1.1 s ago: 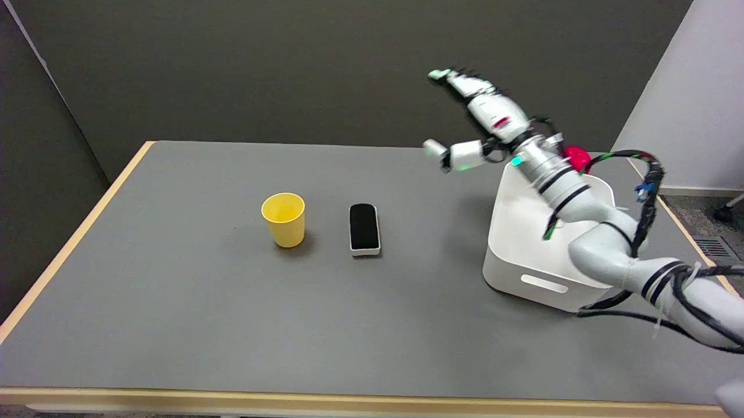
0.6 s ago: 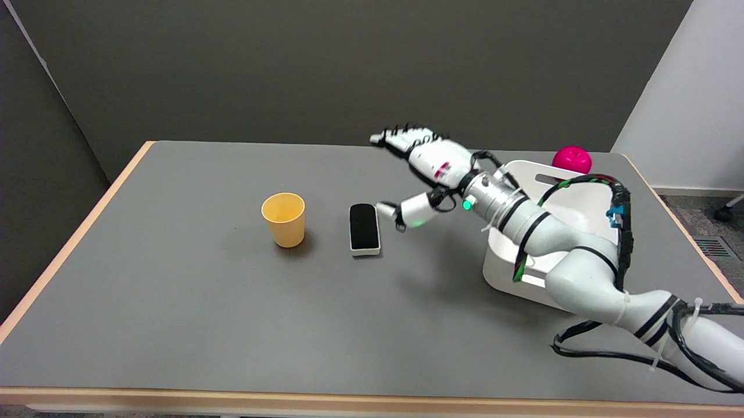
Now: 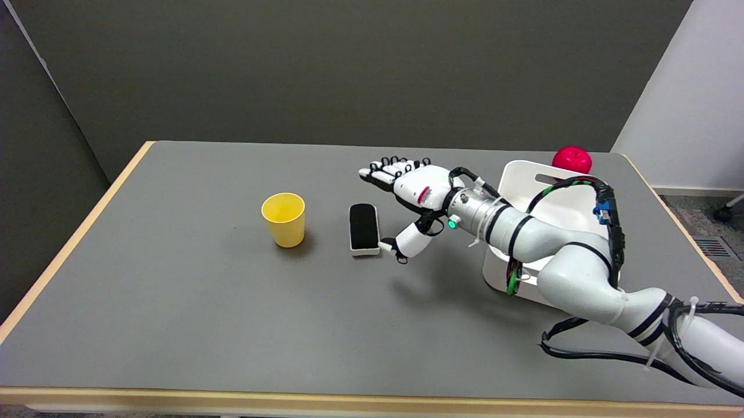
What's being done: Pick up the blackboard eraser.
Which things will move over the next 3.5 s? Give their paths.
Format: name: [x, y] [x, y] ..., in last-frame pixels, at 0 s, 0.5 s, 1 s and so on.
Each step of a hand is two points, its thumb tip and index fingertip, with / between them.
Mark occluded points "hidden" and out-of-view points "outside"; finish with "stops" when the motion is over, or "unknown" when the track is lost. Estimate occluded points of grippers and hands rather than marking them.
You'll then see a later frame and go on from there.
black and white blackboard eraser: [364, 230] [364, 230] [364, 230] [364, 230] [364, 229] [366, 227] [368, 215] [372, 196]
white robot hand: [380, 243]/[360, 173] [364, 248]/[355, 182] [351, 254]/[345, 188] [348, 254]/[343, 191] [352, 254]/[350, 194] [356, 252]/[357, 196] [359, 244]/[364, 182] [362, 230]/[371, 157]

